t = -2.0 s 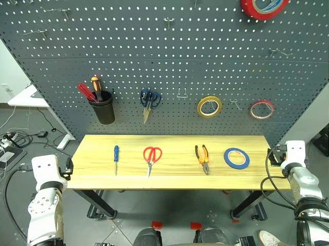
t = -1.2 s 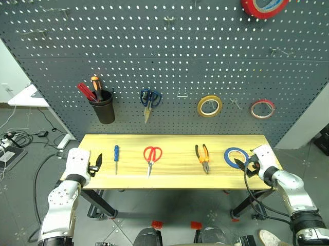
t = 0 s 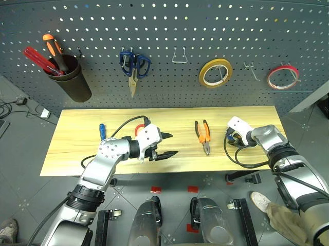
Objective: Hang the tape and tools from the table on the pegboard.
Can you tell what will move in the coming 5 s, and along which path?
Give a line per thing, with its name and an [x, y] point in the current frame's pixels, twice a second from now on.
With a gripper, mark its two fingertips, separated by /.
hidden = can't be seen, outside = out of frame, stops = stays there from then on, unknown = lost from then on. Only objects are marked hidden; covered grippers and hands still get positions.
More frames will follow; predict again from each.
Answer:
blue tape roll: [240, 135] [249, 136] [252, 88] [247, 78] [244, 74] [243, 75] [242, 76] [239, 74] [240, 77] [241, 76] [244, 77]
orange and black pliers: [204, 137] [209, 138] [203, 136] [203, 136] [202, 136] [201, 135] [200, 134] [194, 111] [169, 39] [167, 26] [174, 36]
left gripper: [173, 135]/[178, 152] [181, 113]/[191, 128] [195, 96]/[204, 114] [185, 105]/[194, 121] [169, 121]/[177, 137] [158, 132]/[164, 148] [146, 143]/[151, 160] [128, 129]/[139, 142] [118, 115]/[132, 126] [124, 112]/[139, 122] [126, 111]/[141, 121]
right gripper: [228, 140]/[240, 133] [243, 149]/[247, 146] [236, 104]/[240, 99] [232, 97]/[244, 88] [220, 114]/[234, 104] [208, 124]/[220, 119] [197, 134]/[207, 133] [192, 117]/[199, 116] [166, 50]/[174, 48] [164, 37]/[172, 35] [171, 46]/[179, 44]

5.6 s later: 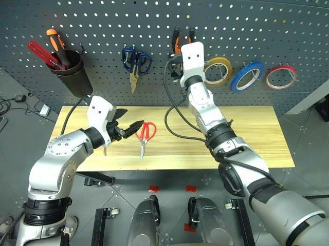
blue tape roll: [247, 77] [248, 77] [246, 76] [244, 76] [244, 76] [242, 75] [241, 75] [239, 75] [234, 74] [238, 71] [243, 66]
orange and black pliers: [184, 48] [182, 47] [180, 47] [177, 48] [176, 49] [173, 48] [173, 48] [172, 48] [167, 49] [168, 43] [170, 35]
red-handled scissors: [145, 137] [144, 138] [143, 138] [142, 138] [143, 145] [132, 118] [127, 101] [123, 86] [118, 81] [117, 74] [114, 67]
blue screwdriver: [104, 138] [103, 137] [101, 137] [100, 138] [100, 140] [97, 140] hidden hidden [93, 143] [93, 140] [89, 137]
left gripper: [128, 110]/[144, 120] [129, 128]/[148, 135] [133, 149]/[151, 151] [137, 146]/[142, 147] [137, 151]/[140, 152] [123, 129]/[128, 129] [119, 113]/[124, 113] [115, 97]/[120, 97] [94, 136]/[112, 136] [79, 143]/[99, 143] [79, 134]/[93, 134]
right gripper: [179, 56]/[187, 55] [169, 102]/[189, 94] [164, 152]/[178, 137] [164, 150]/[178, 135] [166, 147]/[179, 130] [162, 129]/[179, 108] [159, 112]/[179, 92] [153, 96]/[175, 76] [151, 115]/[172, 96] [146, 125]/[164, 108] [133, 126]/[152, 108]

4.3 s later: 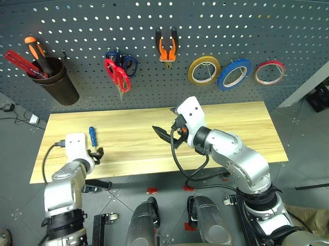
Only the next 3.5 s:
blue tape roll: [234, 74] [241, 67] [242, 65] [236, 71] [233, 83] [229, 87] [220, 86] [212, 87]
orange and black pliers: [167, 48] [169, 38] [169, 34] [166, 42] [171, 58] [170, 64] [161, 64] [153, 67]
red-handled scissors: [118, 78] [115, 70] [114, 67] [114, 74] [125, 82] [125, 86] [117, 88] [111, 92]
blue screwdriver: [94, 142] [91, 138] [86, 136] [75, 128] hidden [34, 28] [45, 62] [50, 82]
left gripper: [80, 149]/[101, 148] [79, 137]/[96, 137] [81, 133]/[89, 133] [71, 127]/[79, 127] [21, 84]/[29, 84] [26, 40]/[33, 40] [30, 48]/[46, 48] [50, 68]/[77, 72]
right gripper: [152, 126]/[170, 109] [138, 124]/[157, 107] [128, 133]/[145, 110] [130, 131]/[146, 105] [128, 125]/[144, 96] [115, 105]/[134, 79] [104, 101]/[126, 75] [112, 103]/[134, 77]

